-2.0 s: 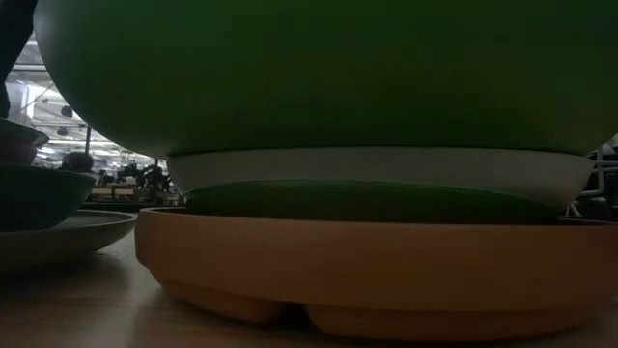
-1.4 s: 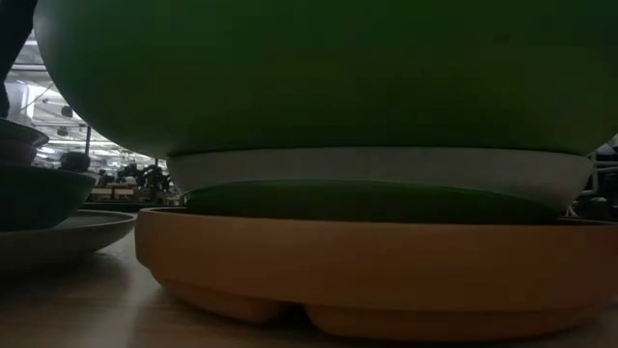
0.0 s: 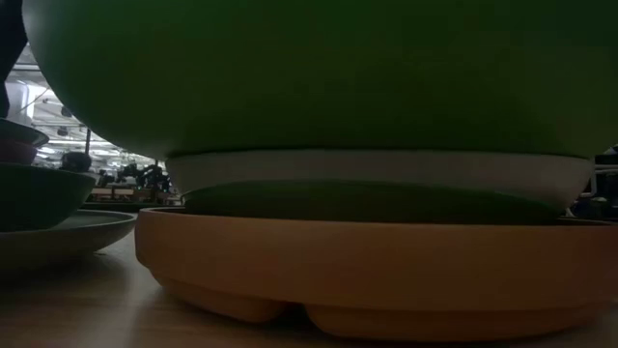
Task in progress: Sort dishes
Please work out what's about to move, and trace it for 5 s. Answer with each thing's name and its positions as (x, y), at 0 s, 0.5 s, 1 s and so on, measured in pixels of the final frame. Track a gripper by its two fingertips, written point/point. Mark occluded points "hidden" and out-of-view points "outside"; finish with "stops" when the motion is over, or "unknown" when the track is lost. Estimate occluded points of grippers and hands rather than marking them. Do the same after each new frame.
opaque green plate: (338, 61) (414, 95) (416, 77) (347, 21) (329, 2) (363, 6) (367, 23) (358, 27) (353, 18) (341, 16) (330, 12)
white plate: (380, 182) (423, 186) (430, 188) (416, 187) stops
transparent green plate: (373, 207) (388, 214) (395, 214) (397, 209) stops
robot's left gripper: (383, 156)/(383, 157) (413, 81)/(413, 81) (425, 50)/(425, 50) outside outside outside outside (327, 19)/(327, 19) (328, 19)/(328, 19) (299, 51)/(299, 51) (296, 43)/(296, 43)
robot's right gripper: (582, 71)/(583, 71) (582, 71)/(582, 71) (582, 71)/(583, 71) (585, 73)/(586, 73) (586, 73)/(586, 73) (585, 73)/(586, 73) (546, 27)/(547, 28) outside outside outside outside

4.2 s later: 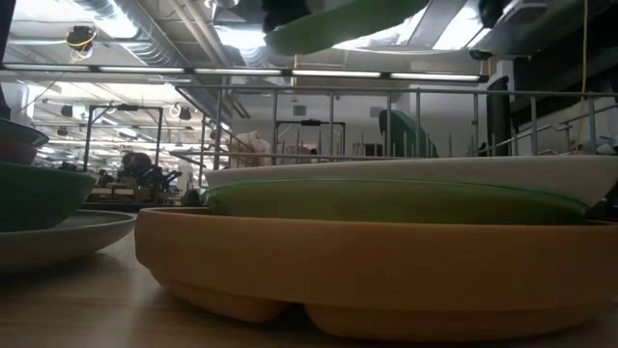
opaque green plate: (348, 19) (337, 15) (326, 10) (315, 5) (316, 8) (326, 11) (341, 14) (348, 15) (349, 20) (351, 25) (351, 25)
robot's left gripper: (317, 35)/(317, 35) (295, 49)/(295, 49) (291, 43)/(291, 43) (283, 47)/(283, 47) (276, 49)/(276, 49) (277, 49)/(277, 47) (301, 41)/(302, 32) (319, 2)/outside outside outside outside
robot's right gripper: outside outside outside outside (400, 16)/(391, 6) (391, 21)/(390, 20) (401, 9)/(400, 9) (409, 15)/(408, 15) (415, 18)/(414, 17) (419, 13)/(418, 13) (419, 13)/(418, 13)

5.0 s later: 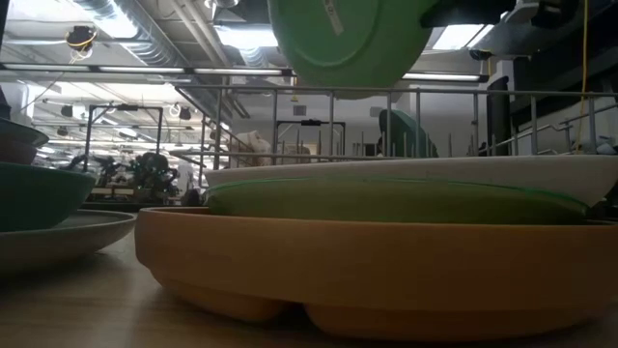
opaque green plate: (351, 25) (344, 23) (338, 20) (331, 20) (329, 22) (339, 27) (328, 34) (318, 40) (332, 45) (353, 50) (314, 70)
robot's left gripper: outside outside outside outside outside outside outside outside outside outside (294, 22)/(294, 22)
robot's right gripper: (419, 13)/(418, 13) (417, 3)/(415, 3) (417, 3)/(416, 3) (411, 1)/outside (387, 5)/(385, 3) (408, 3)/outside outside outside outside outside outside

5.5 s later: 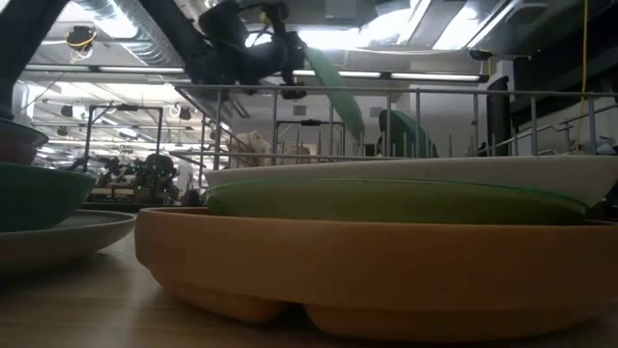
opaque green plate: (336, 95) (353, 107) (368, 120) (365, 133) (371, 127) (378, 121) (373, 131) (365, 144) stops
robot's left gripper: (310, 44)/(310, 44) (336, 60)/(336, 60) (340, 77)/(340, 77) (339, 92)/(339, 92) (350, 87)/(350, 87) (362, 69)/(362, 69) (352, 88)/(352, 88) (343, 110)/(345, 106) (345, 111)/(353, 101) (348, 112)/(356, 101) (338, 109)/(346, 98)
robot's right gripper: outside outside/(441, 2) (434, 0)/(443, 2) (435, 5)/(444, 7) (435, 5)/(444, 6) (435, 5)/(444, 6) (435, 6)/(444, 7) (436, 9)/(444, 10) (436, 10)/(445, 11) (440, 18)/(449, 17) (442, 22)/(450, 21)

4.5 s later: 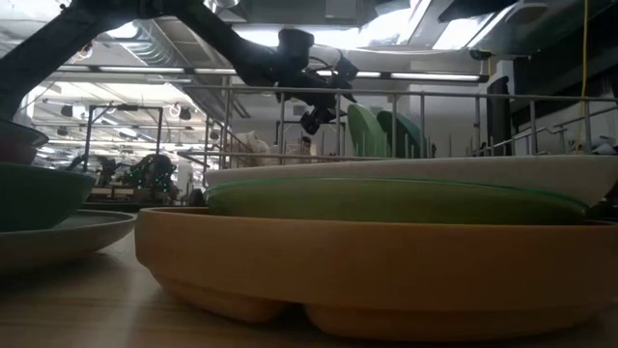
robot's left gripper: (348, 112)/(356, 101) (338, 109)/(346, 98) (356, 45)/(355, 29) (360, 11)/outside (353, 32)/(357, 12) outside outside outside (594, 36)/outside (510, 110)/(595, 56) (475, 135)/(549, 88)
robot's right gripper: (440, 18)/(449, 17) (442, 22)/(450, 21) (440, 27)/(447, 26) (439, 26)/(441, 33) (463, 20)/(459, 41) outside/(487, 30) outside/(495, 22) outside/(495, 22) outside/(495, 26) stops

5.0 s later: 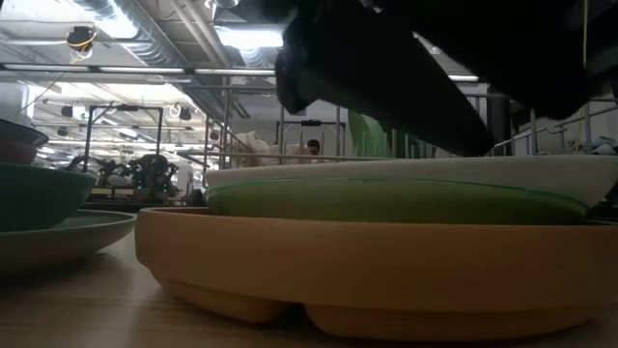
white plate: (413, 186) (413, 186) (396, 187) (392, 185) (410, 163) (413, 120) (407, 74) (402, 28) hidden (374, 19) (369, 33)
transparent green plate: (397, 207) (397, 207) (398, 214) (398, 213) (391, 196) (385, 187) (385, 195) (386, 202) stops
orange divided plate: (384, 271) (384, 271) (384, 271) (384, 271) (385, 261) (387, 251) (389, 260) (391, 269) stops
robot's left gripper: (475, 135)/(549, 88) (440, 160)/(494, 127) (433, 232)/(479, 235) (442, 236)/(471, 235) (470, 122)/(471, 121) (502, 57)/(502, 57) outside outside outside outside (391, 4)/(391, 4)
robot's right gripper: outside/(498, 28) outside/(497, 28) outside/(498, 28) outside/(498, 29) outside/(499, 30) outside/(496, 27) (486, 6)/(477, 33) outside/(474, 11) outside outside outside

